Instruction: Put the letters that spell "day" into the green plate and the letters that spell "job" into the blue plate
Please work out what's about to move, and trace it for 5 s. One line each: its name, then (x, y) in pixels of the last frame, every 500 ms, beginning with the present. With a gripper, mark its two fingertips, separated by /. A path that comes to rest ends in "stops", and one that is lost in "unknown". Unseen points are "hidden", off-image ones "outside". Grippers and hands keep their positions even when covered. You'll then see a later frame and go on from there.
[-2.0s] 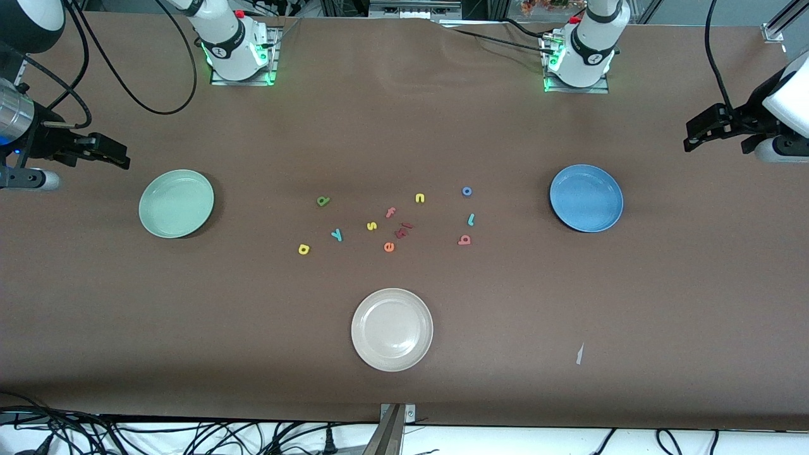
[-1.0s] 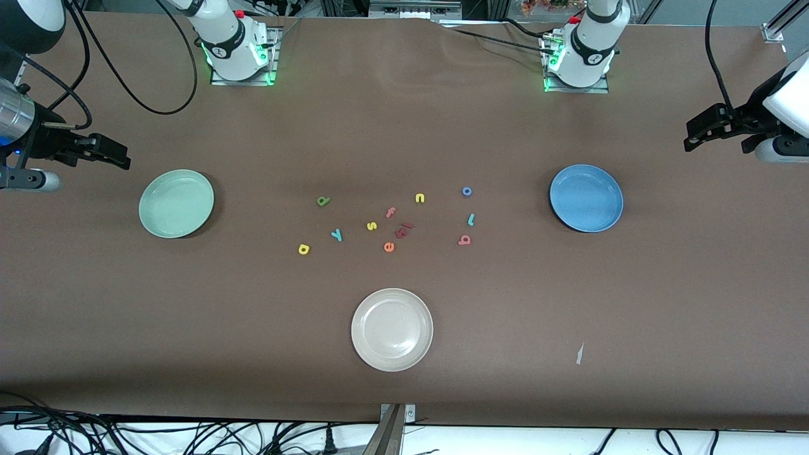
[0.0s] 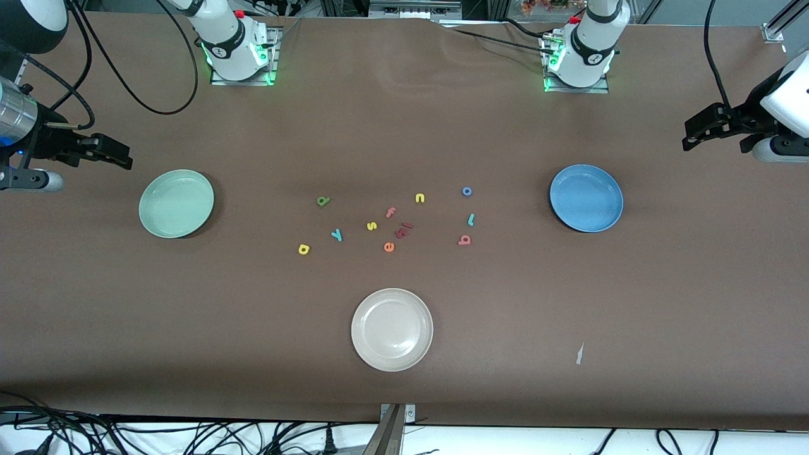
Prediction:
robot's left gripper: (686, 145)/(739, 147) (683, 145)/(736, 147) (683, 145)/(736, 147) (683, 145)/(736, 147) (683, 145)/(736, 147) (683, 145)/(736, 147) (683, 145)/(736, 147) (683, 144)/(736, 146) (681, 142)/(735, 144) (671, 135)/(722, 138) (625, 147)/(671, 154)
robot's right gripper: (80, 162)/(128, 165) (80, 162)/(128, 165) (79, 162)/(127, 165) (79, 162)/(126, 165) (78, 162)/(126, 165) (78, 162)/(126, 165) (79, 162)/(127, 164) (79, 162)/(127, 164) (79, 161)/(127, 164) (90, 167)/(137, 169) (106, 177)/(151, 178)

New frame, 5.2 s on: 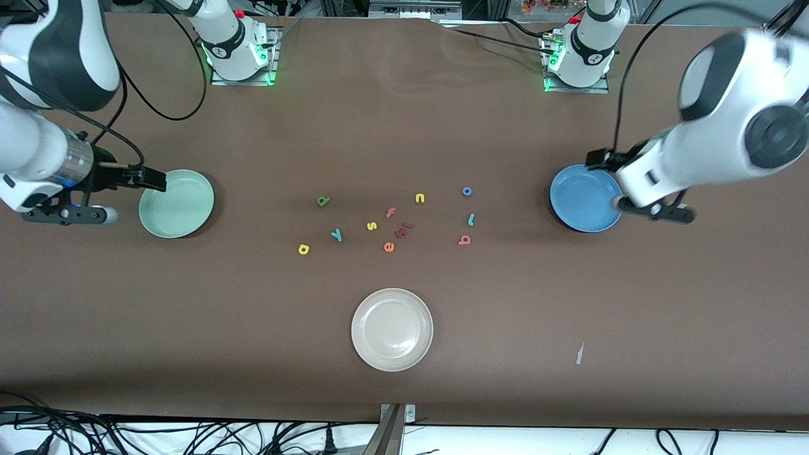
yellow letter (d or a): (303, 249) (303, 249) (303, 249) (303, 249) (303, 249) (303, 249) (303, 249) (302, 250) (302, 250) (300, 250) (281, 247)
robot's left gripper: (593, 165)/(635, 173) (533, 199)/(571, 203) (476, 195)/(511, 191) (464, 201)/(495, 200) (461, 209)/(487, 211) (464, 212)/(482, 214) (466, 215)/(476, 217) (473, 216)/(477, 216) (531, 217)/(535, 218) (586, 207)/(590, 208) (599, 200)/(603, 200)
robot's right gripper: (118, 185)/(162, 187) (175, 214)/(214, 220) (224, 241)/(260, 250) (283, 252)/(314, 265) (284, 254)/(315, 267) (287, 249)/(317, 262) (287, 243)/(314, 255) (291, 241)/(315, 251) (295, 244)/(311, 250) (299, 246)/(307, 249) (284, 246)/(293, 249)

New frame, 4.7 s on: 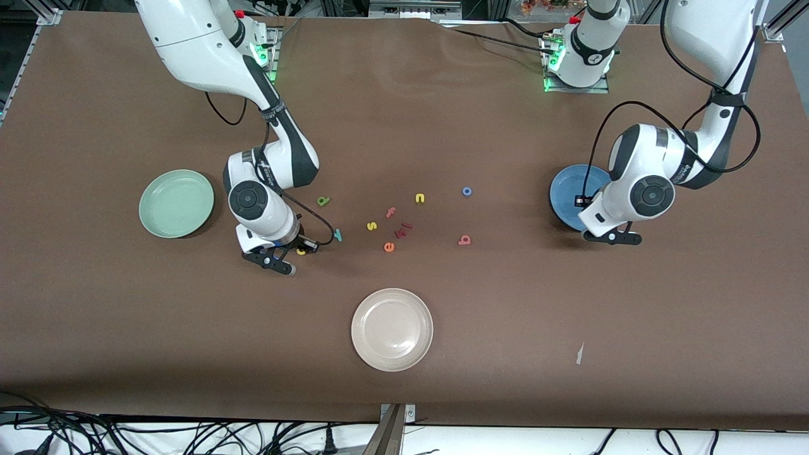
yellow letter (d or a): (300, 250) (267, 244) (209, 214) (172, 197) (187, 210) stops
robot's left gripper: (591, 204)/(595, 204) (598, 199)/(604, 200) (580, 203)/(609, 206) (547, 205)/(584, 210) (509, 230)/(541, 216) (485, 249)/(506, 222) (460, 244)/(472, 213) (458, 245)/(469, 215) (458, 252)/(466, 225) (461, 253)/(467, 229) (461, 249)/(464, 236)
robot's right gripper: (298, 247)/(306, 250) (262, 239)/(271, 242) (194, 200)/(204, 202) (165, 191)/(174, 194) (160, 193)/(185, 199) (191, 194)/(221, 208) (257, 198)/(281, 219) (300, 198)/(317, 223) (313, 195)/(327, 220) (313, 189)/(328, 213) (313, 188)/(327, 211)

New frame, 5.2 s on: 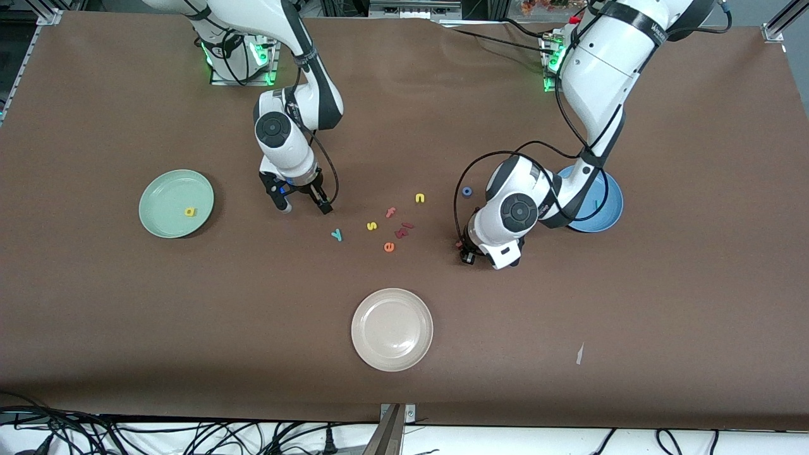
green letter (d or a): (322, 201) (322, 201) (320, 200) (277, 206) (206, 199) (182, 194) (181, 192) hidden (181, 192) stops
red letter b: (461, 243) (469, 245) hidden hidden hidden hidden hidden hidden hidden (579, 196) (579, 196)
robot's left gripper: (461, 248)/(464, 238) (473, 248)/(475, 239) (521, 233)/(526, 225) (558, 195)/(566, 187) (576, 196)/(584, 190) (573, 200)/(589, 188) (561, 202)/(593, 184) (511, 193)/(544, 180) (475, 197)/(503, 183) (457, 188)/(484, 175) (455, 191)/(477, 180)
robot's right gripper: (314, 189)/(327, 210) (319, 191)/(328, 206) (321, 197)/(325, 203) (278, 202)/(284, 207) (211, 194)/(219, 199) (173, 190)/(184, 195) (158, 191)/(189, 202) (197, 203)/(230, 211) (253, 216)/(288, 218) (306, 232)/(340, 228) (319, 236)/(351, 231)

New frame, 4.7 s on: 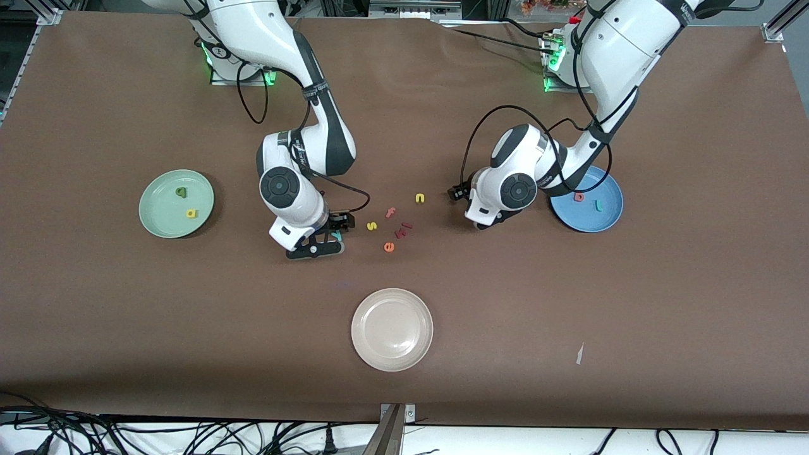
robot's left gripper: (456, 188)/(481, 177) (456, 191)/(476, 181) (458, 191)/(472, 184) (460, 190)/(469, 186) (469, 194)/(477, 191) (532, 199)/(541, 196) (575, 204)/(584, 202) (560, 201)/(581, 197) (570, 210)/(606, 203) (595, 220)/(636, 219) (668, 190)/(720, 196)
robot's right gripper: (311, 233)/(344, 229) (323, 236)/(354, 230) (325, 238)/(349, 232) (322, 240)/(343, 234) (324, 241)/(341, 236) (327, 240)/(338, 237) (331, 240)/(336, 238) (312, 242)/(316, 241) (246, 236)/(251, 235) (178, 230)/(182, 229) (166, 226)/(177, 226)

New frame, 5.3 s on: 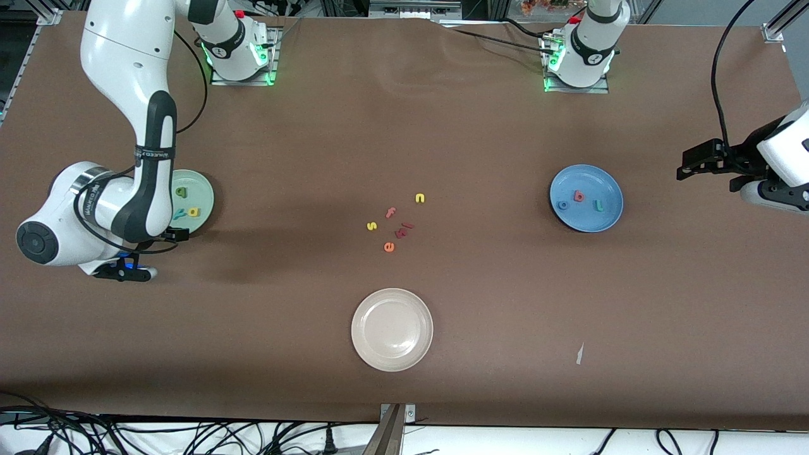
robot's left gripper: (680, 175)/(730, 185) (686, 160)/(736, 170) (696, 158)/(747, 167) (701, 158)/(752, 165) (707, 148)/(759, 155) stops
robot's right gripper: (158, 229)/(185, 231) (172, 231)/(208, 237) (193, 226)/(230, 231) (172, 206)/(213, 209) (121, 177)/(164, 180) (85, 145)/(132, 146) (84, 143)/(131, 144) (87, 146)/(134, 146) stops

